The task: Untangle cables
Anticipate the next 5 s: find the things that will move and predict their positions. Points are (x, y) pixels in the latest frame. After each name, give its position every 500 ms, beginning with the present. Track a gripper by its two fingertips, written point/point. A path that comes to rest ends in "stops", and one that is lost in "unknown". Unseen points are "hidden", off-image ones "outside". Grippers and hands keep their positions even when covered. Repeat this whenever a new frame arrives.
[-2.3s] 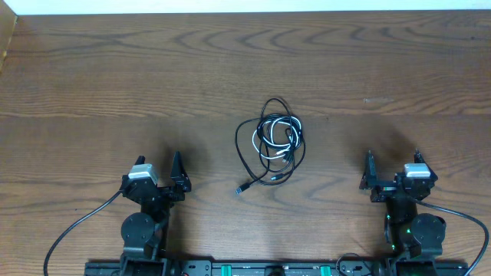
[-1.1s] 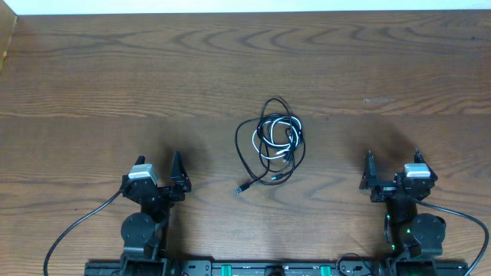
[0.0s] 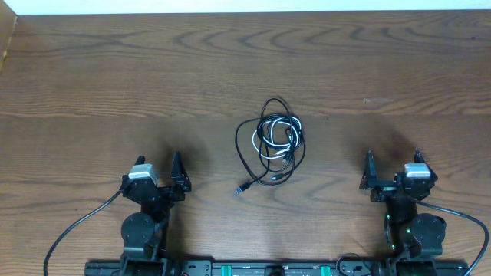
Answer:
robot's left gripper: (144, 156)/(177, 153) (152, 158)/(185, 158) (156, 150)/(188, 149) (158, 148)/(190, 148) (158, 150)/(190, 149) (158, 151)/(190, 151) (162, 153)/(192, 154) (163, 147)/(193, 149) (162, 145)/(193, 147) (164, 146)/(195, 148) (206, 126)/(235, 137)

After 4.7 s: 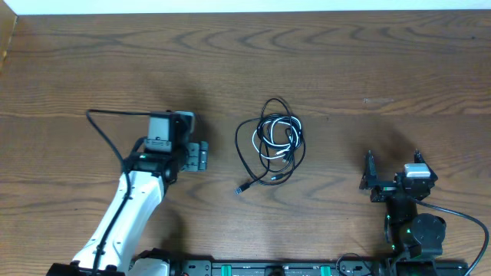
black cable: (273, 143) (273, 143) (273, 143) (273, 143) (273, 143) (273, 140) (280, 135) (289, 130) (298, 125) (298, 131) (298, 137)
white cable: (278, 137) (278, 137) (278, 137) (278, 137) (278, 137) (276, 132) (283, 127) (291, 122) (299, 117) (301, 124) (303, 131)
robot's left gripper: (175, 145)/(205, 150) (220, 119)/(248, 132) (240, 113)/(265, 129) (261, 109)/(282, 130) (258, 106)/(278, 125) (263, 111)/(272, 120) (269, 87)/(271, 88) (270, 79)/(271, 80) (287, 98)/(288, 99) (300, 114)/(301, 116) (303, 111)/(303, 113)
robot's right gripper: (368, 154)/(412, 153) (368, 154)/(412, 153) (368, 154)/(412, 153) (368, 154)/(412, 153) (368, 154)/(412, 153) (368, 154)/(412, 153) (368, 154)/(412, 153) (366, 149)/(412, 144) (358, 151)/(401, 137) (325, 125)/(343, 98) (323, 126)/(324, 124)

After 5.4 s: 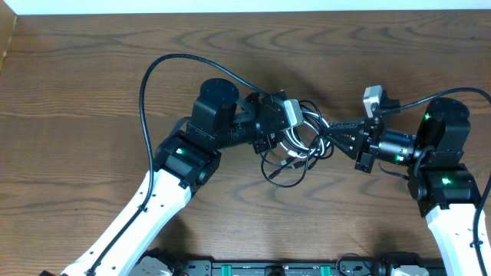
black cable: (298, 141) (307, 134) (308, 141) (309, 148) (308, 156) (307, 164) (304, 141) (301, 122) (298, 126) (297, 136) (301, 146)
white cable: (304, 136) (315, 129) (316, 139) (316, 146) (317, 151) (317, 155) (310, 133) (301, 112) (299, 118) (300, 130) (305, 142)
robot's left gripper: (303, 112)/(304, 114) (298, 93)/(309, 131) (282, 86)/(299, 123) (284, 105)/(289, 149) (299, 131)/(294, 172) (298, 149)/(298, 152) (285, 113)/(286, 115) (263, 92)/(265, 93) (258, 89)/(259, 90) (288, 120)/(289, 122) (297, 136)/(298, 138)
robot's right gripper: (321, 131)/(321, 131) (330, 118)/(330, 118) (340, 124)/(340, 124) (340, 146)/(340, 146) (338, 151)/(338, 151) (336, 152)/(336, 152) (339, 128)/(339, 128) (353, 115)/(353, 115) (348, 127)/(365, 118) (336, 148)/(356, 115) (334, 147)/(342, 123)

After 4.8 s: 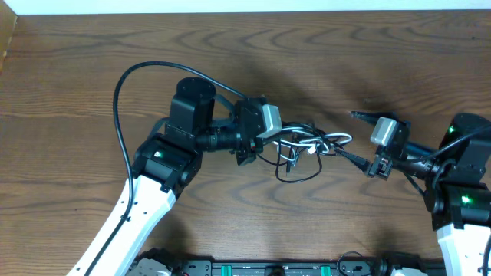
black cable: (302, 147) (301, 144) (302, 138) (309, 128) (314, 123) (300, 126) (285, 140) (286, 145) (290, 147) (292, 142) (300, 144)
white cable: (305, 143) (304, 142) (305, 130) (314, 118) (319, 116) (309, 123) (297, 135) (297, 142) (300, 147) (299, 140) (311, 138)
robot's left gripper: (292, 129)/(292, 131) (295, 131)/(296, 133) (275, 109)/(276, 110) (273, 120)/(274, 121) (274, 114)/(275, 115) (280, 116)/(280, 118) (279, 119)/(280, 121) (290, 133)/(290, 134) (290, 131)/(290, 133) (280, 130)/(281, 132) (277, 134)/(278, 136)
robot's right gripper: (335, 149)/(350, 117) (328, 143)/(328, 143) (333, 118)/(333, 118) (346, 99)/(346, 99) (366, 96)/(366, 96) (365, 108)/(366, 108) (348, 127)/(357, 114) (321, 146)/(329, 117) (314, 139)/(314, 139) (314, 124)/(314, 124) (322, 128)/(322, 128)

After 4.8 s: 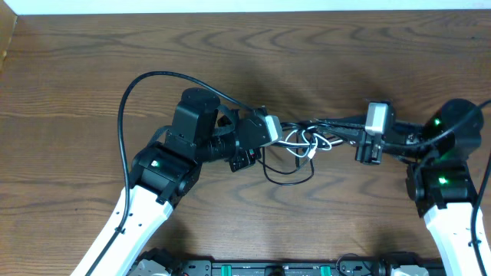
black cable: (296, 145) (305, 143) (312, 133) (299, 118) (294, 106) (290, 97) (302, 101) (302, 109) (299, 111) (300, 124) (302, 135)
white cable: (308, 140) (315, 136) (322, 130) (306, 115) (298, 103) (294, 96) (305, 99) (311, 102) (306, 108) (310, 124) (314, 138)
robot's left gripper: (278, 133)/(278, 134) (276, 137)/(276, 139) (279, 121)/(280, 122) (268, 77)/(270, 78) (265, 56)/(267, 57) (264, 54)/(266, 55) (290, 64)/(292, 65) (294, 77)/(295, 78) (285, 78)/(287, 80) (281, 85)/(282, 87) (298, 105)/(299, 107)
robot's right gripper: (319, 126)/(319, 126) (339, 108)/(339, 108) (351, 105)/(351, 105) (342, 129)/(342, 129) (329, 139)/(329, 139) (318, 126)/(318, 126) (320, 118)/(320, 118) (315, 124)/(328, 101) (317, 139)/(320, 105) (336, 111)/(351, 85) (331, 103)/(347, 80)

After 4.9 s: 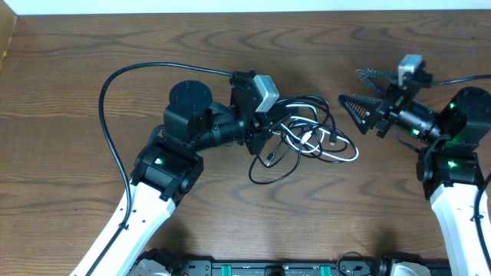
white cable: (313, 136) (315, 144) (315, 149) (313, 143) (310, 144) (311, 144) stops
robot's right gripper: (340, 97)/(358, 76) (317, 113)/(326, 89) (317, 115)/(326, 87) (316, 118)/(325, 88) (316, 131)/(321, 97) (313, 129)/(314, 107) (314, 117)/(314, 117) (316, 114)/(316, 113) (313, 131)/(314, 107) (313, 116)/(313, 116) (316, 117)/(316, 117)

